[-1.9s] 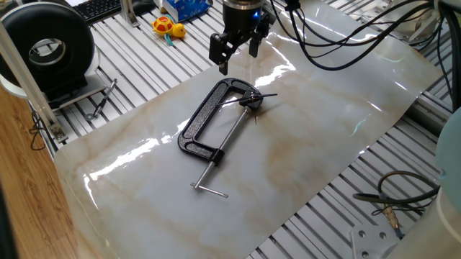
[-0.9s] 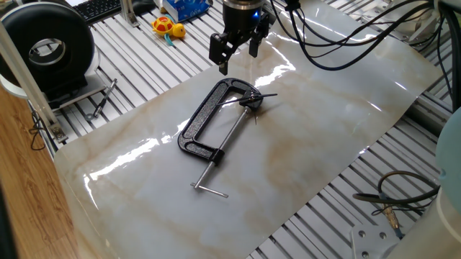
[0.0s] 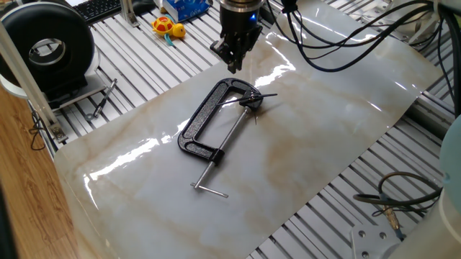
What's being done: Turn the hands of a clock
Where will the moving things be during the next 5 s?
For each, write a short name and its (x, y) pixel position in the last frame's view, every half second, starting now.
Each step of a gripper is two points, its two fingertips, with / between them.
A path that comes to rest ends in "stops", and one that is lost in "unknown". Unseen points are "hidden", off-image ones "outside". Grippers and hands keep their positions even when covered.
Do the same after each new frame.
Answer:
gripper: (234, 70)/(234, 70) (234, 69)/(234, 69) (233, 70)/(233, 69) (236, 75)/(237, 75) (234, 84)/(235, 84) (232, 91)/(233, 90) (226, 97)/(227, 97) (223, 103)/(223, 103) (222, 105)/(222, 105) (222, 108)/(223, 107) (220, 111)/(221, 111)

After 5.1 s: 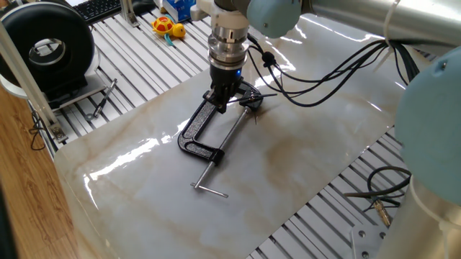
gripper: (220, 111)/(221, 111) (220, 112)/(220, 111) (222, 104)/(223, 104) (225, 100)/(226, 100) (225, 102)/(226, 101) (225, 102)/(225, 102) (224, 104)/(224, 104) (222, 106)/(222, 105) (225, 99)/(225, 99) (229, 92)/(230, 91) (231, 91)/(231, 90)

